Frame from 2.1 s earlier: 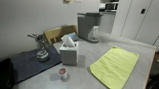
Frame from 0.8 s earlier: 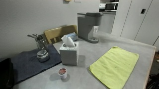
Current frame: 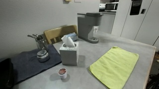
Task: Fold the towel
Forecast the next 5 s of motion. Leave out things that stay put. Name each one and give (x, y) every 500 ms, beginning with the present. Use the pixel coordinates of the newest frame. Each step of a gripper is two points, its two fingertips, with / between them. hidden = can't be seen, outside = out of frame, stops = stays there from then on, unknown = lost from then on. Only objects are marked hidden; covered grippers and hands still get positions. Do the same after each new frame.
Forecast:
gripper: (132, 11)/(133, 14) (132, 21)/(129, 27) (125, 33)/(120, 39) (123, 40)/(116, 47) (121, 49)/(113, 56) (118, 49)/(110, 56) (115, 53)/(108, 61) (115, 53)/(107, 62) (115, 59)/(108, 69) (114, 65)/(108, 76) (113, 65)/(107, 76)

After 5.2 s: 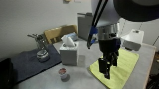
gripper: (114, 66)/(107, 77) (115, 72)/(109, 84) (114, 74)/(108, 86) (114, 74)/(108, 86) (113, 74)/(105, 86) (112, 76)/(104, 88) (111, 79)/(105, 88) (107, 82)/(106, 84) (107, 82)/(106, 83) (107, 80)/(107, 81) (112, 76)/(112, 77)

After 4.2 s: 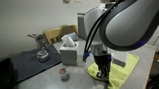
yellow-green towel: (115, 68) (115, 66) (116, 64) (118, 62) (121, 60) (125, 58) (128, 57) (130, 55) (130, 56) (128, 57) (127, 58)
gripper: (107, 81)/(107, 82) (108, 79)/(108, 79) (115, 74)/(115, 74) (119, 67)/(119, 67) (122, 62)/(122, 62) (129, 55)/(130, 55) (138, 49)/(139, 49) (140, 46)/(141, 46) (138, 46)/(141, 45) (134, 45)/(143, 44) (135, 39)/(144, 38)

